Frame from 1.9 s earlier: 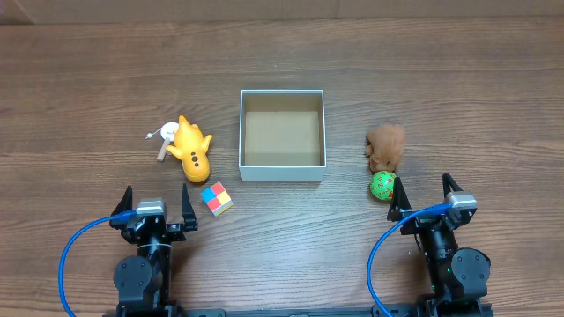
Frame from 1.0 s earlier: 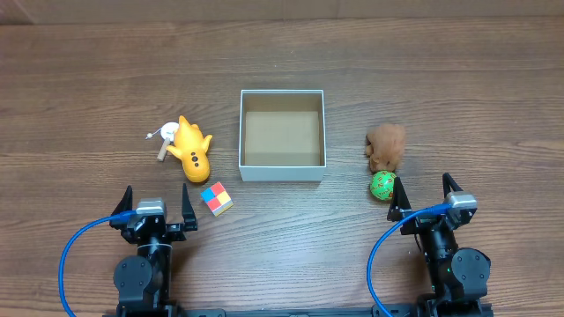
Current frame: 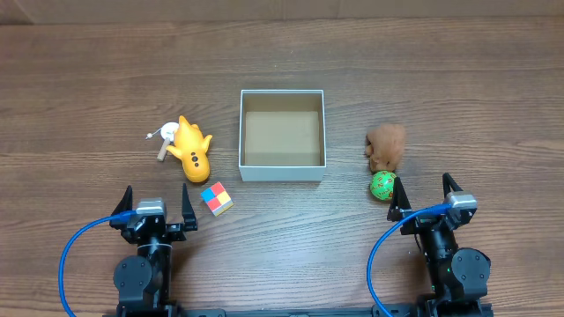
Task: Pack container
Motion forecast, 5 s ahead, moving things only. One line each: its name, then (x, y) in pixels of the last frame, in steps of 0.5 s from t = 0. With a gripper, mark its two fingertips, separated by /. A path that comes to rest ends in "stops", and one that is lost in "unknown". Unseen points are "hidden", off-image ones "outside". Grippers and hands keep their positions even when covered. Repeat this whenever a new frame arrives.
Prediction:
brown plush animal: (386, 147) (386, 147) (386, 147) (386, 147) (386, 147) (386, 147) (386, 147) (388, 150) (360, 114) (337, 109) (317, 113)
robot's right gripper: (398, 179)/(444, 175) (398, 179)/(444, 175) (399, 179)/(444, 175) (426, 155)/(480, 155) (418, 80)/(473, 85) (384, 105)/(428, 108) (377, 133)/(418, 135) (388, 146)/(397, 147) (365, 101)/(375, 100) (297, 118)/(306, 116) (295, 118)/(304, 115)

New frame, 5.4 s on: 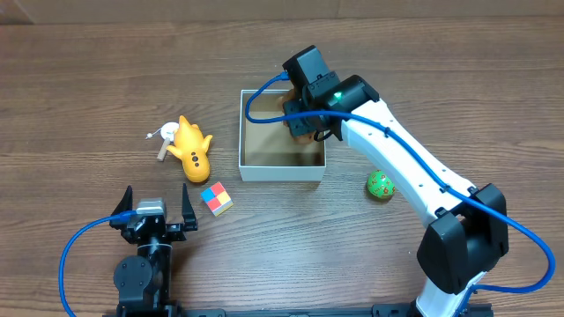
brown plush animal: (301, 117) (300, 130) (299, 131) (299, 131) (299, 132) (300, 132) (300, 133) (300, 135) hidden hidden hidden
robot's right gripper: (298, 116)/(307, 113) (298, 129)/(306, 126) (297, 125)/(306, 123) (299, 128)/(307, 126) (290, 132)/(320, 125) (289, 125)/(320, 117) (287, 118)/(301, 114) (286, 140)/(288, 139) (284, 136)/(286, 136) (286, 138)/(286, 138) (292, 137)/(292, 137)

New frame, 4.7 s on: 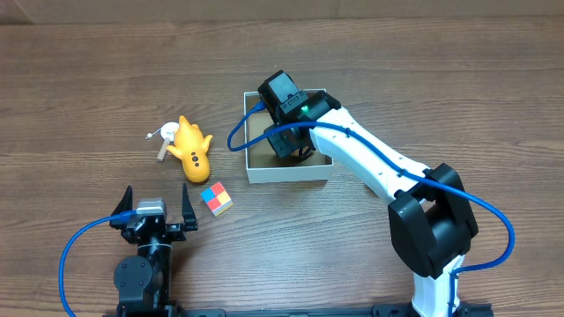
robot's right gripper: (286, 138)/(286, 138) (305, 136)/(305, 136) (301, 140)/(303, 139) (285, 130)/(290, 127) (363, 99)/(376, 98) (365, 140)/(365, 140) (330, 151)/(330, 151) (347, 141)/(374, 143) (373, 129)/(413, 137) stops

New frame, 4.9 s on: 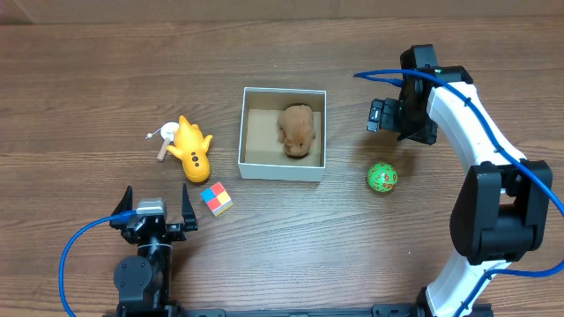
yellow rubber toy: (191, 150) (191, 150) (191, 150) (191, 150) (191, 150) (192, 150) (194, 150) (194, 151) (196, 152) (192, 154) (197, 95)
robot's left gripper: (132, 188)/(182, 186) (152, 184)/(200, 190) (136, 156)/(189, 163) (165, 138)/(208, 139) (164, 148)/(207, 138) (173, 153)/(213, 141) (179, 152)/(207, 147) (184, 153)/(201, 151) (179, 157)/(205, 155) (191, 158)/(191, 158) (199, 100)/(200, 100)

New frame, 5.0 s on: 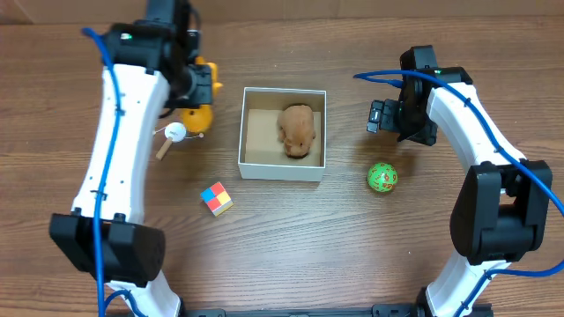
yellow rubber toy: (197, 95) (269, 109) (275, 121) (268, 121) (265, 126) stops
robot's left gripper: (199, 100)/(200, 100) (270, 110)/(270, 110) (276, 124)/(276, 124) (265, 122)/(266, 122) (264, 127)/(264, 127) (250, 128)/(269, 127) (222, 93)/(257, 92) (199, 130)/(236, 132) (217, 190)/(249, 198) (205, 193)/(236, 204) (205, 179)/(235, 204)

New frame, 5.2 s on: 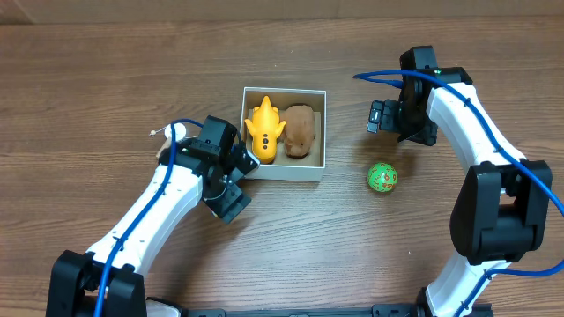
multicoloured puzzle cube: hidden hidden hidden hidden (212, 198) hidden hidden hidden hidden (275, 149) (279, 151)
robot's left gripper: (209, 182)/(237, 209) (212, 189)/(237, 215) (211, 189)/(238, 218) (217, 196)/(229, 208) (210, 194)/(222, 207) (212, 163)/(225, 176) (233, 116)/(250, 126) (274, 101)/(293, 109) (277, 126)/(295, 129) (269, 143)/(287, 145) (264, 143)/(292, 146)

